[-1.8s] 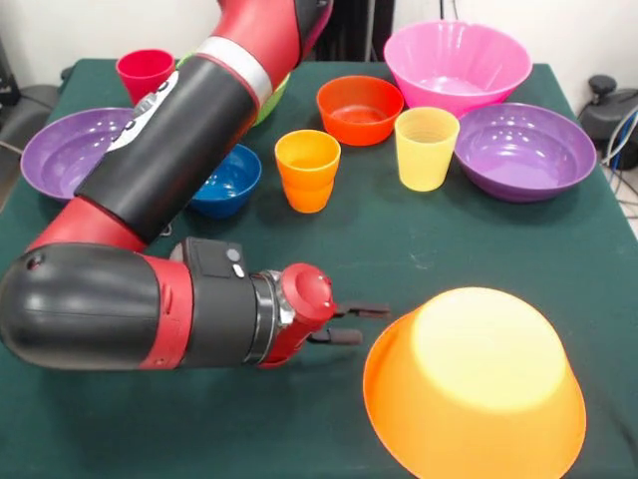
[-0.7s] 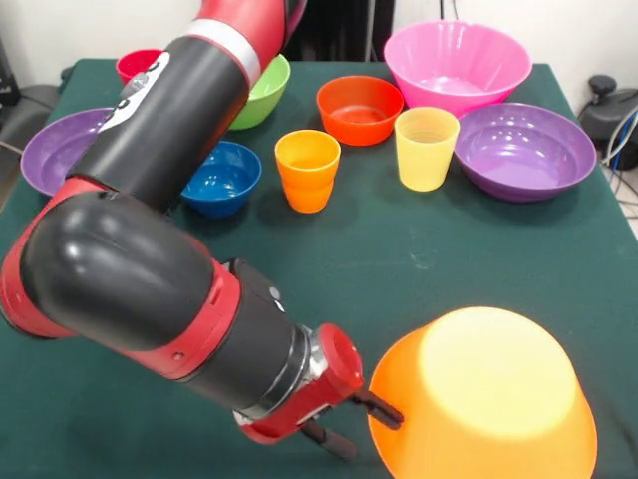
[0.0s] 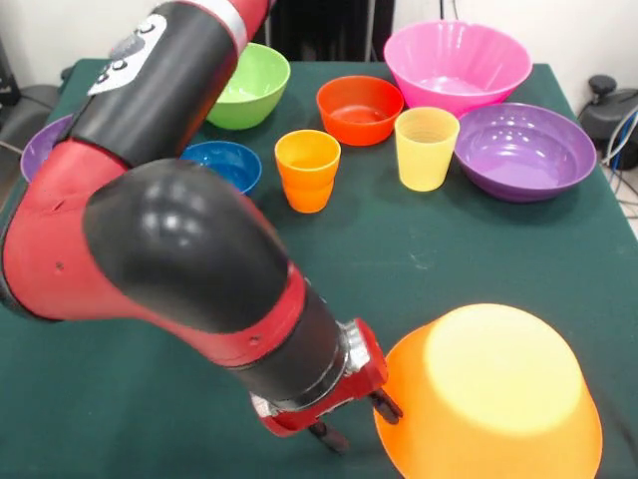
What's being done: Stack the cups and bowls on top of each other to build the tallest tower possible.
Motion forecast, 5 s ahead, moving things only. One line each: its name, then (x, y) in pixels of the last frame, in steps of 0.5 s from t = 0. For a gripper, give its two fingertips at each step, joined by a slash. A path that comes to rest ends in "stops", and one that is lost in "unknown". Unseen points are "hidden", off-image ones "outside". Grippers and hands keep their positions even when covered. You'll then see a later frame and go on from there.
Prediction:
large orange bowl: (488, 409) (488, 409) (500, 390) (509, 369) (514, 350) (515, 339) (515, 337) (515, 337) (515, 337) (513, 333) (506, 317)
gripper: (390, 424)/(348, 443) (382, 477)/outside (446, 476)/(398, 477) (466, 447)/(418, 445) (479, 426)/(433, 425) (480, 417)/(434, 415) (487, 410)/(440, 409) (569, 395)/(512, 394) outside/(636, 395) outside/(595, 386) (607, 371)/(558, 364)

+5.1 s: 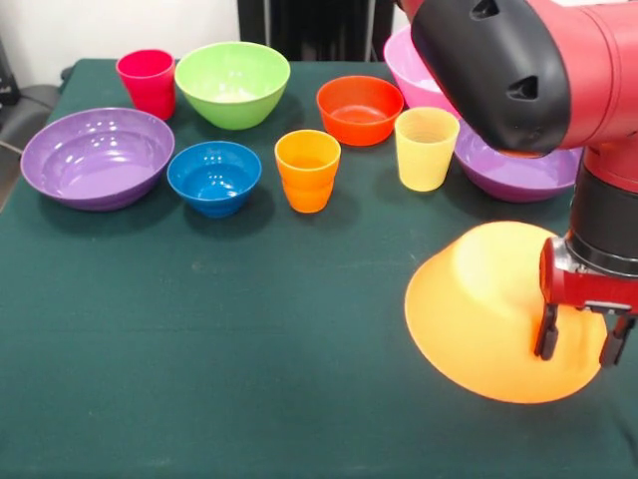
large orange bowl: (505, 312) (501, 301) (500, 300) (495, 293) (490, 288) (490, 288) (490, 288) (462, 297) (376, 320) (320, 324) (289, 316)
gripper: (606, 365)/(558, 358) (597, 355)/(549, 348) (622, 376)/(572, 370) outside/(597, 361) outside/(610, 297) outside/(602, 268) (630, 275)/(589, 269) (597, 287)/(558, 280) (523, 317)/(485, 305) (459, 338)/(420, 322) (419, 351)/(380, 333)

